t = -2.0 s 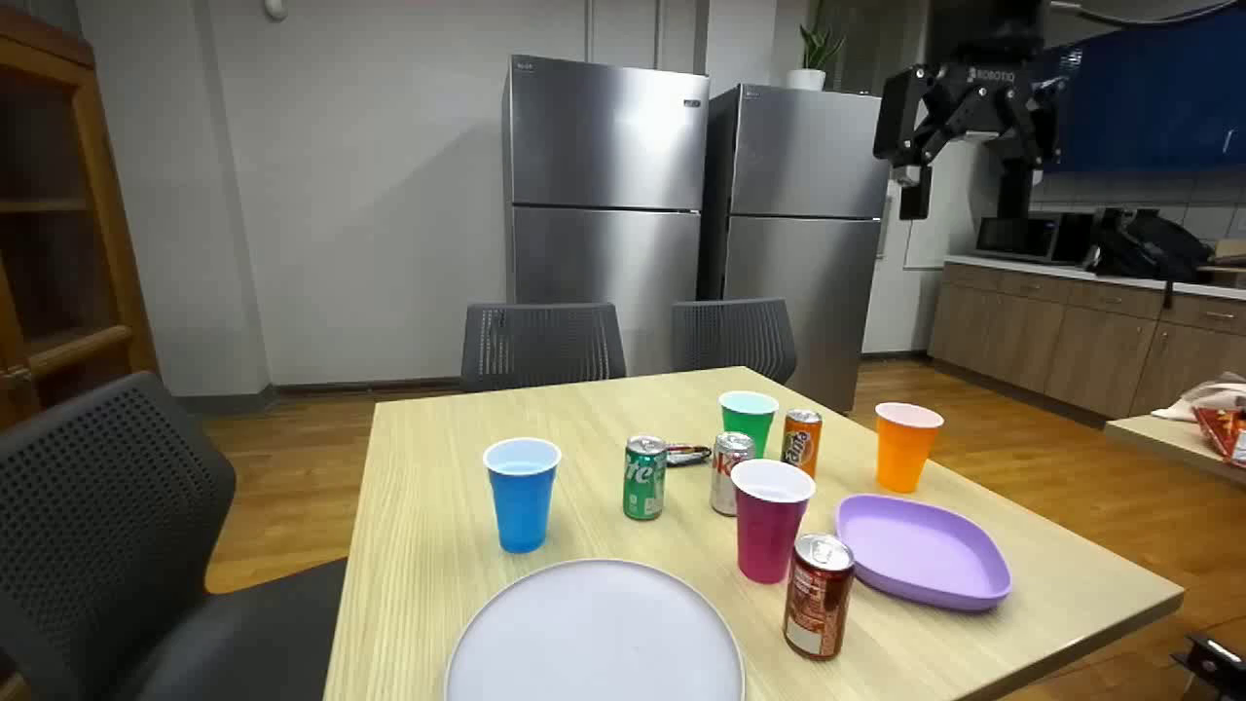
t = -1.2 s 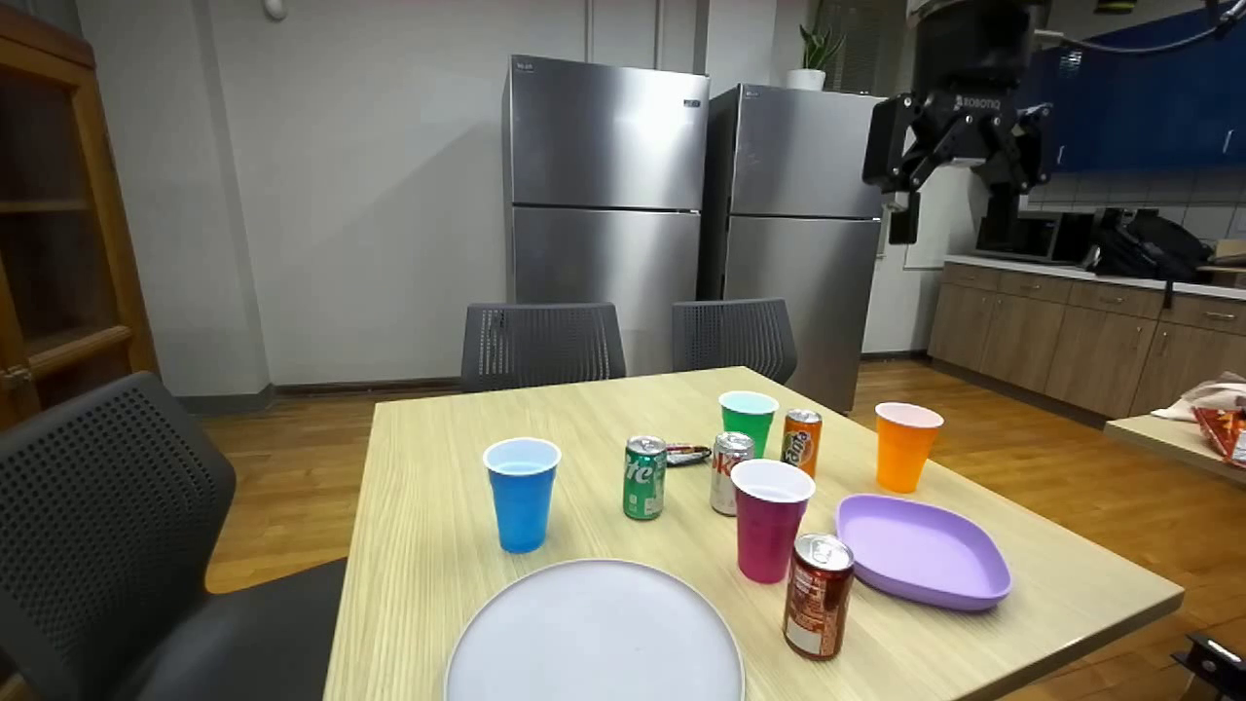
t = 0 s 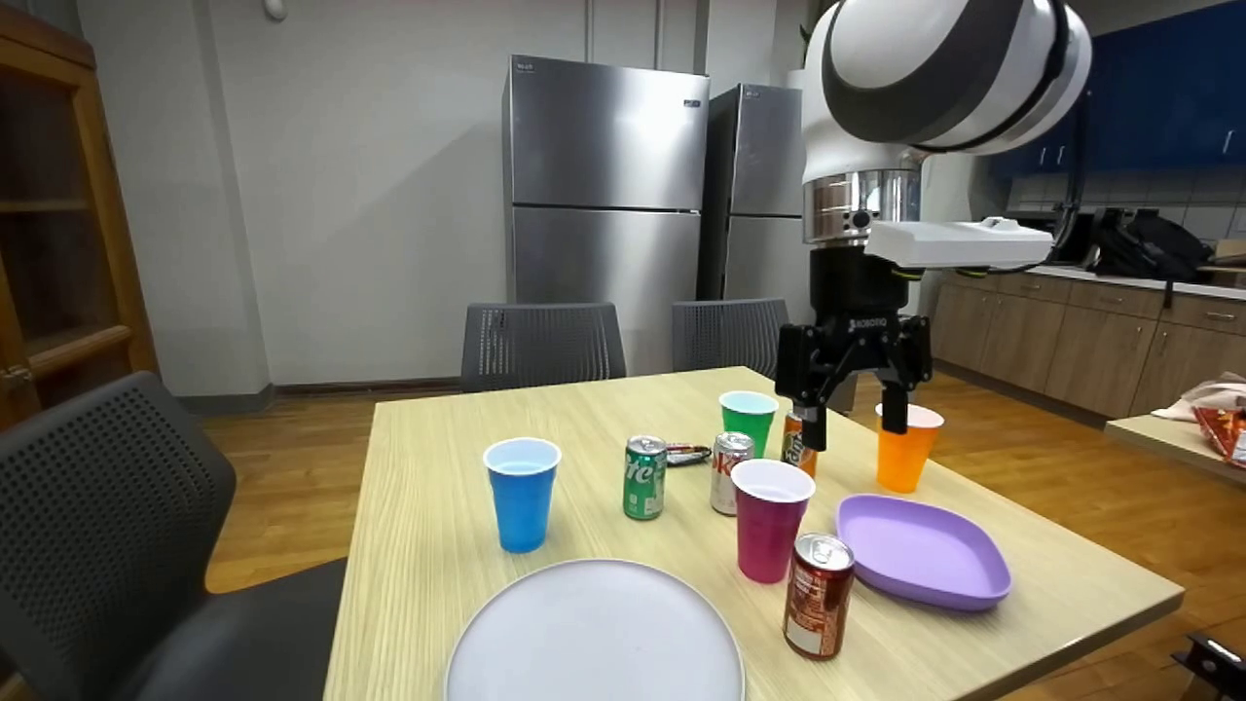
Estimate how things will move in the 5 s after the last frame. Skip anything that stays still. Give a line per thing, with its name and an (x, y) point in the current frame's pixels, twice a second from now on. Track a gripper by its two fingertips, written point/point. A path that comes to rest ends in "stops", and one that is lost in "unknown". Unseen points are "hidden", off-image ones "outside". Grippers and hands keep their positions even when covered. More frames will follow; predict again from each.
dark red soda can: (818, 596) (818, 596) (818, 596) (818, 596) (818, 596) (819, 596) (829, 582) (847, 555) (865, 529) (906, 515) (948, 517)
gripper: (889, 431)/(819, 448) (888, 477)/(823, 502) (886, 514)/(822, 542) (879, 531)/(819, 561) (868, 546)/(809, 578) (854, 562)/(811, 587) (849, 564)/(811, 587) (853, 537)/(817, 555) (892, 498)/(854, 511) (942, 488)/(900, 496) (984, 492)/(940, 500)

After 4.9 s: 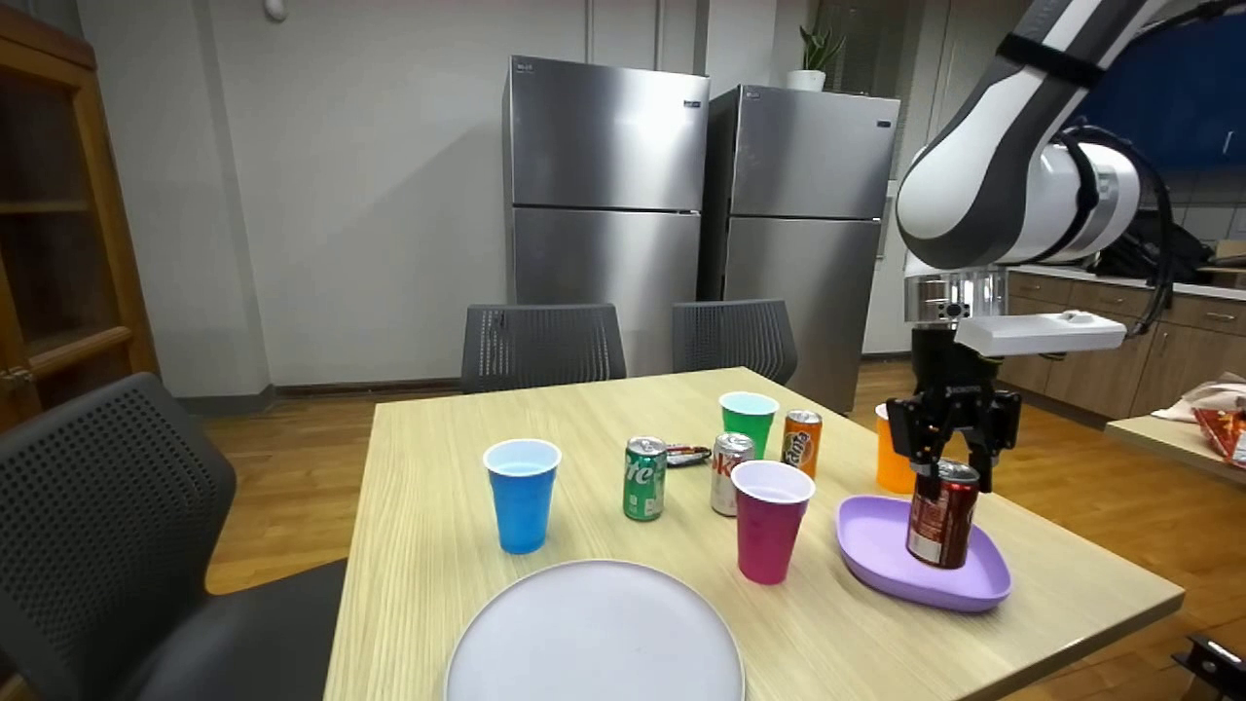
dark red soda can: (942, 514) (956, 526) (954, 538) stops
gripper: (975, 489)/(932, 497) (993, 507)/(947, 514) (989, 519)/(942, 526) (997, 509)/(927, 520) (982, 480)/(913, 489) (934, 427)/(870, 436) (870, 410)/(812, 420) (816, 412)/(761, 424) (782, 440)/(728, 457) (777, 470)/(724, 490) (782, 487)/(729, 509)

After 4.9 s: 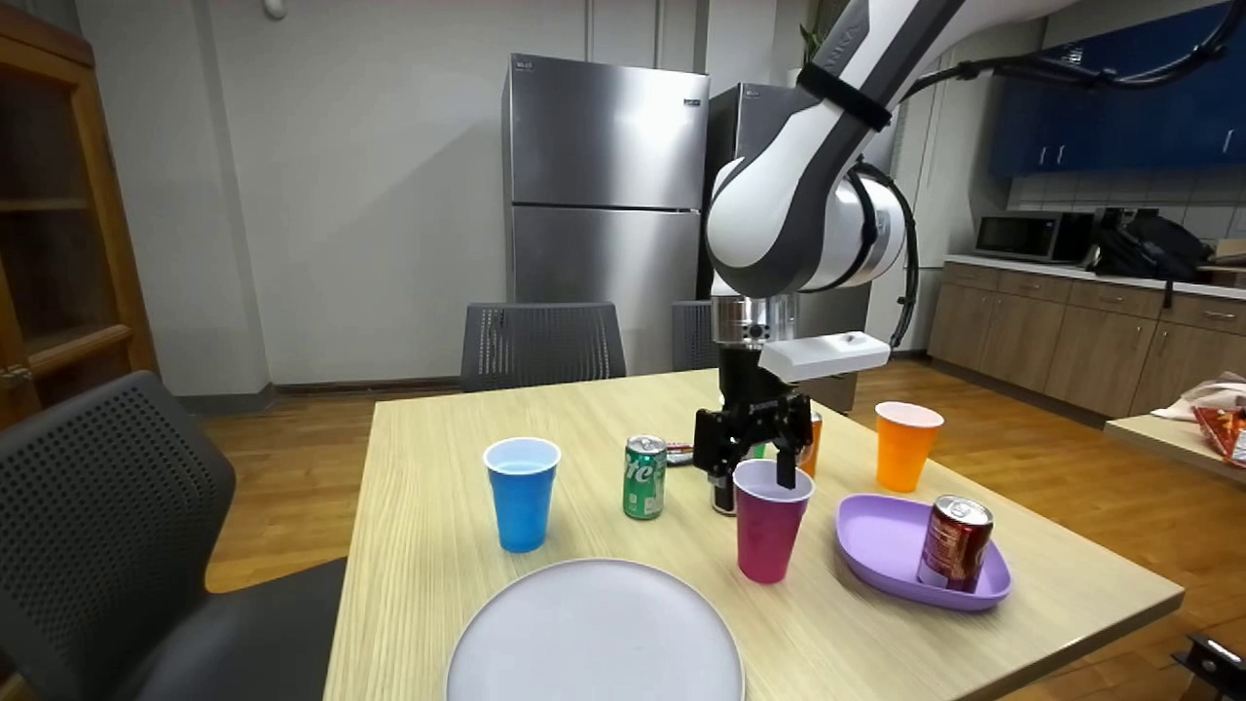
magenta plastic cup: (769, 520) (771, 521) (775, 521) (771, 518) (754, 508) (726, 501) (700, 516) (666, 534) (609, 553) (561, 572) (535, 600)
gripper: (782, 486)/(729, 508) (774, 502)/(743, 516) (760, 507)/(757, 508) (758, 496)/(755, 498) (744, 476)/(741, 478) (715, 462)/(712, 464) (684, 476)/(681, 478) (649, 497)/(647, 500) (590, 514)/(586, 518) (537, 543)/(533, 548) (506, 579)/(502, 584)

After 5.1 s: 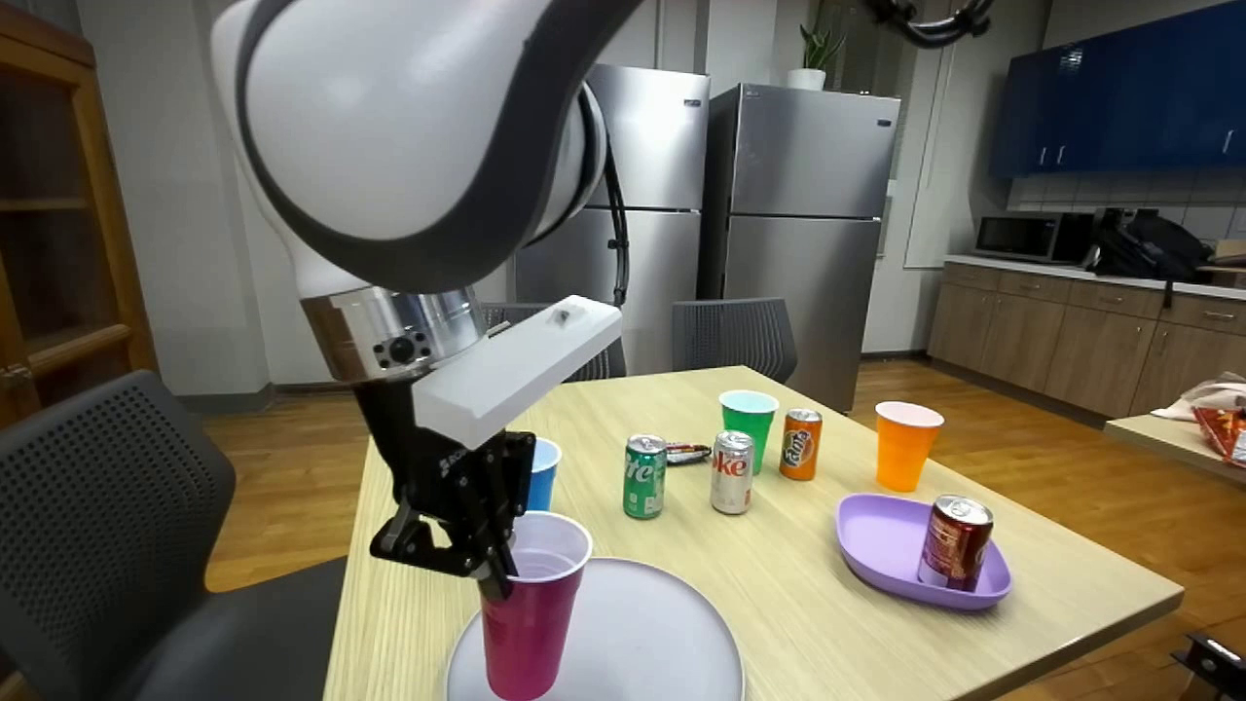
magenta plastic cup: (532, 604) (524, 626) (521, 638) (518, 650) stops
gripper: (504, 583)/(500, 588) (495, 606)/(491, 612) (494, 624)/(490, 630) (513, 604)/(472, 663) (510, 535)/(427, 623) (539, 456)/(454, 511) (545, 446)/(461, 498) (562, 443)/(482, 492) (627, 423)/(559, 459) (646, 436)/(579, 465) (616, 445)/(546, 466)

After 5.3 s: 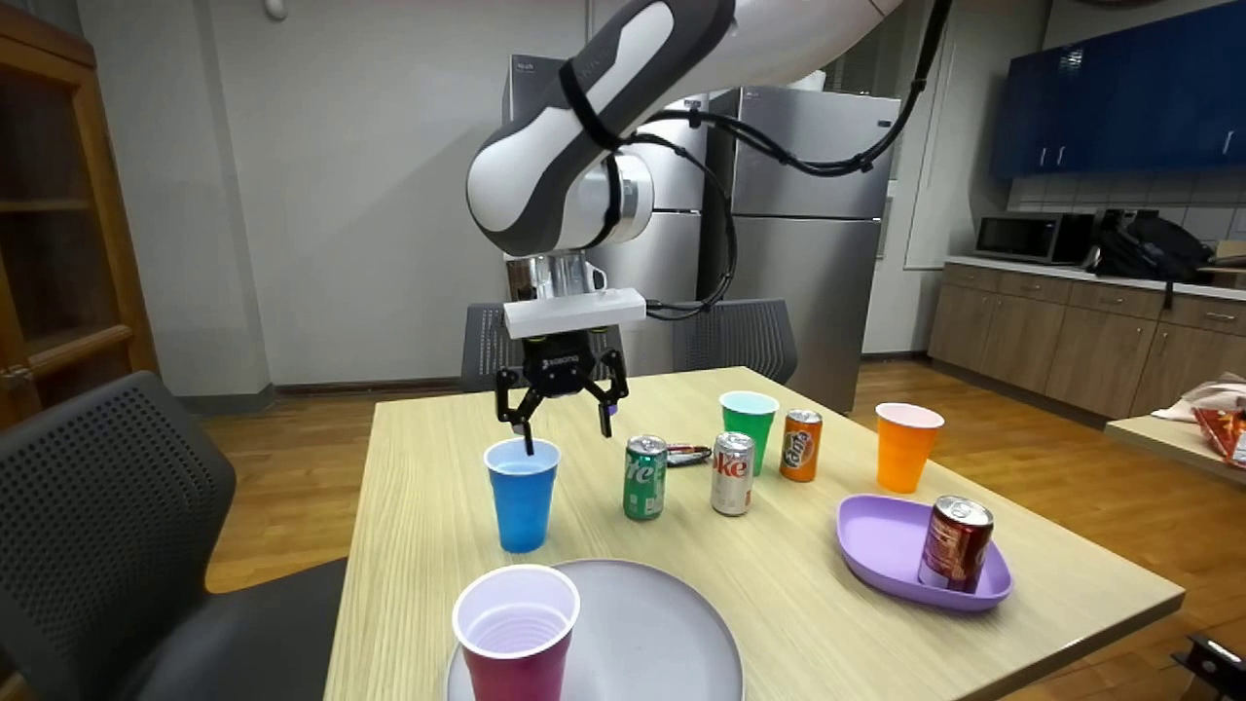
blue plastic cup: (522, 493) (522, 493) (517, 491) (512, 490) (507, 486) (502, 467) (503, 463) (520, 497) (537, 531) (544, 548) (544, 562)
gripper: (603, 435)/(534, 453) (595, 456)/(527, 473) (582, 472)/(529, 486) (557, 477)/(545, 480) (539, 471)/(537, 472) (533, 449)/(531, 449) (532, 441)/(530, 442) (546, 476)/(544, 477) (571, 508)/(570, 509) (577, 522)/(576, 523) (576, 534)/(574, 535)

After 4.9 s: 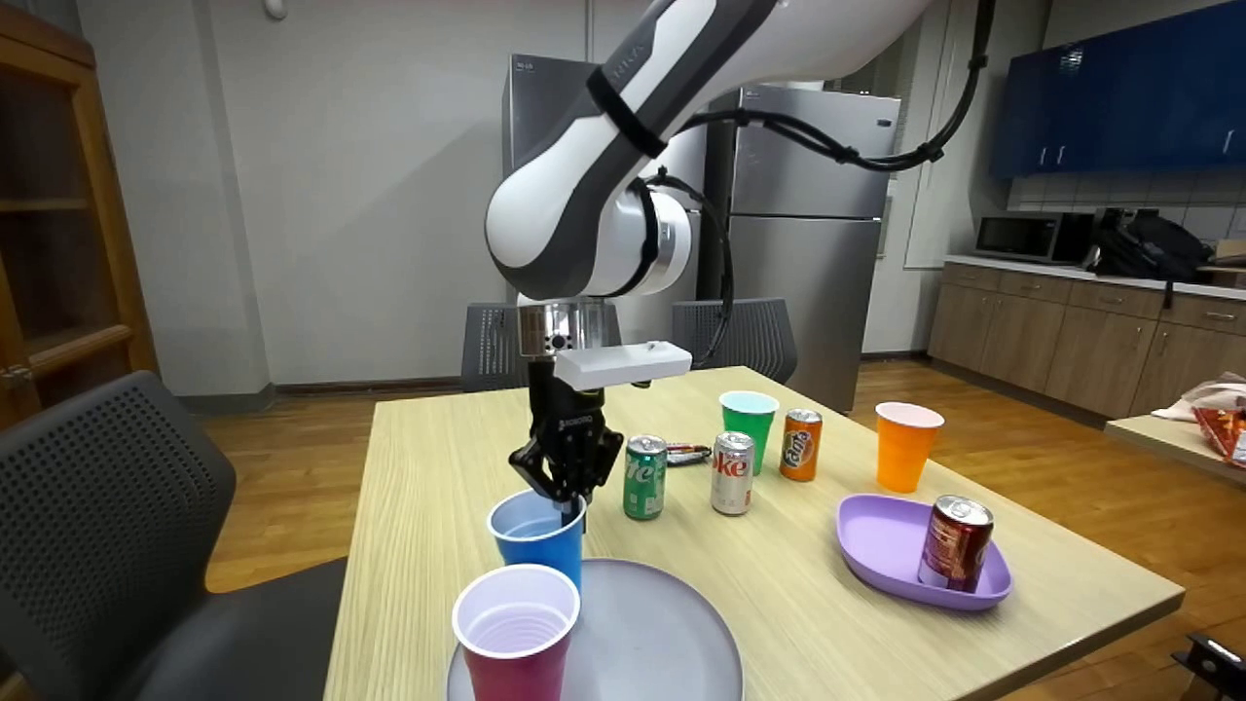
gripper: (576, 532)/(574, 533) (584, 536)/(570, 543) (601, 507)/(554, 528) (623, 452)/(566, 472) (672, 438)/(614, 455) (706, 436)/(644, 452) (702, 439)/(638, 452) (698, 440)/(635, 453) (698, 440)/(635, 453) (694, 442)/(632, 454) (684, 443)/(623, 454)

